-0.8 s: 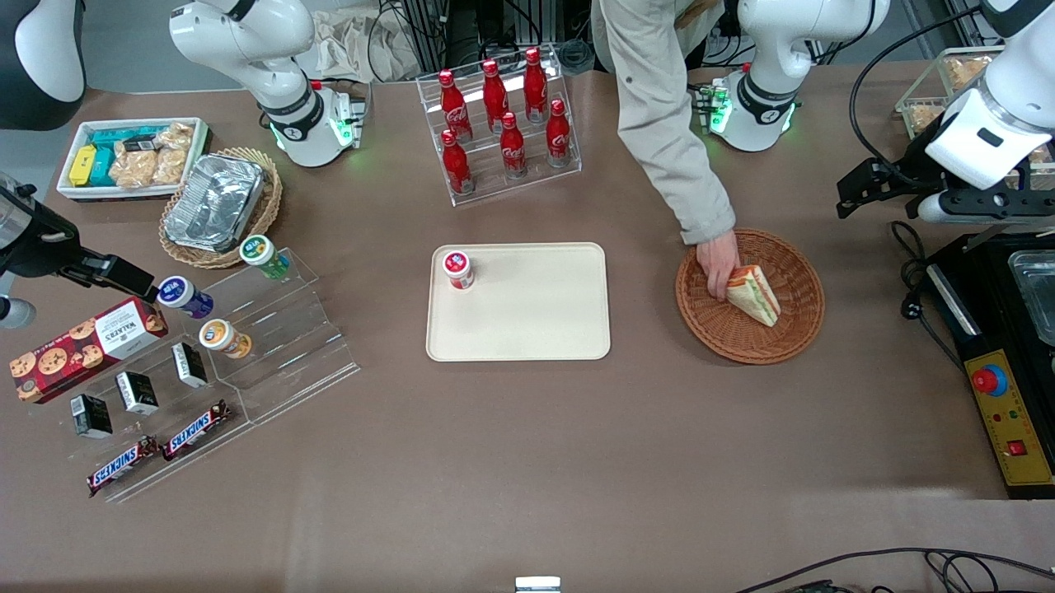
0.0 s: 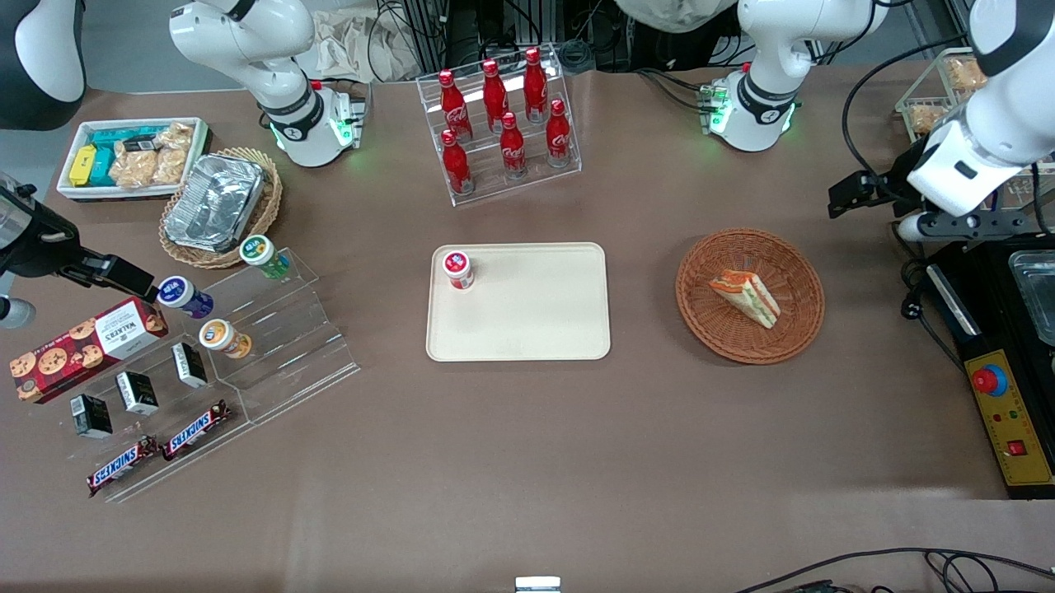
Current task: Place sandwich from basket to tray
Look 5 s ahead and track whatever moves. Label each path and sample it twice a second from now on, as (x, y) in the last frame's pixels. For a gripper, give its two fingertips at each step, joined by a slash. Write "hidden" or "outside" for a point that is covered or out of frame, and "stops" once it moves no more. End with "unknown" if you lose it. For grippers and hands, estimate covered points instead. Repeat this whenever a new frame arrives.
wrapped triangular sandwich: (747, 296) (747, 296) (747, 296) (747, 296) (747, 296) (750, 295) (754, 293) (771, 284) (810, 263) (830, 257) (817, 258)
gripper: (832, 213)/(891, 211) (804, 237)/(854, 232) (768, 266)/(804, 245) (748, 290)/(775, 263) (741, 300)/(766, 272) (732, 306)/(756, 279) (739, 301)/(747, 291) (763, 284)/(769, 277) (810, 255)/(817, 250) (824, 244)/(833, 241) (814, 242)/(823, 240)

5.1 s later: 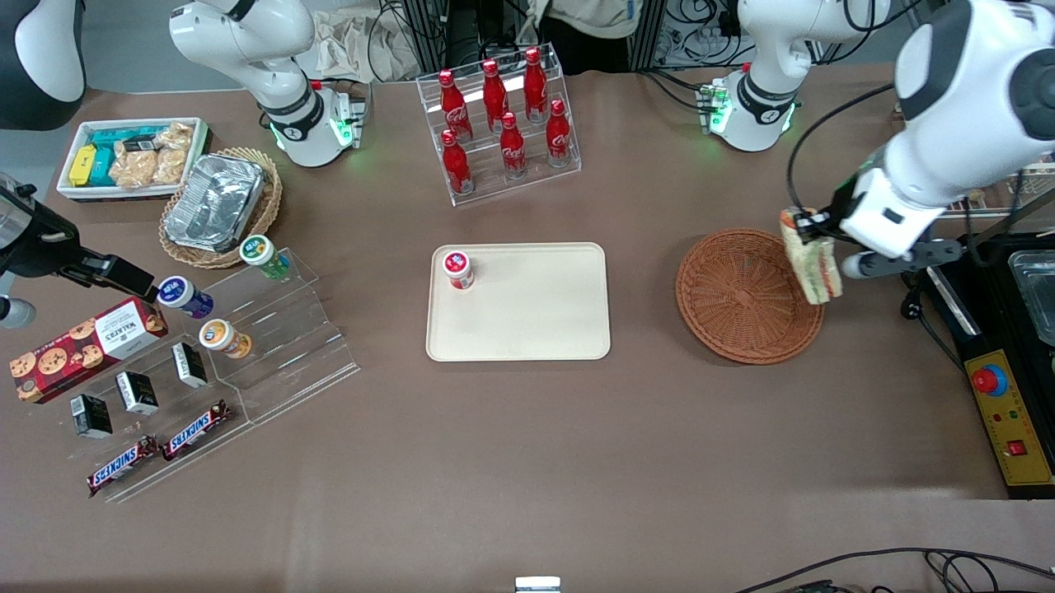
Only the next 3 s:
wrapped triangular sandwich: (811, 257) (725, 272) (659, 290) (613, 300) (588, 315) (584, 317) (580, 320)
gripper: (803, 240)/(812, 238) (716, 248)/(726, 247) (650, 263)/(658, 262) (602, 274)/(609, 275) (580, 288)/(588, 289) (572, 292)/(585, 292) (586, 301)/(631, 300)

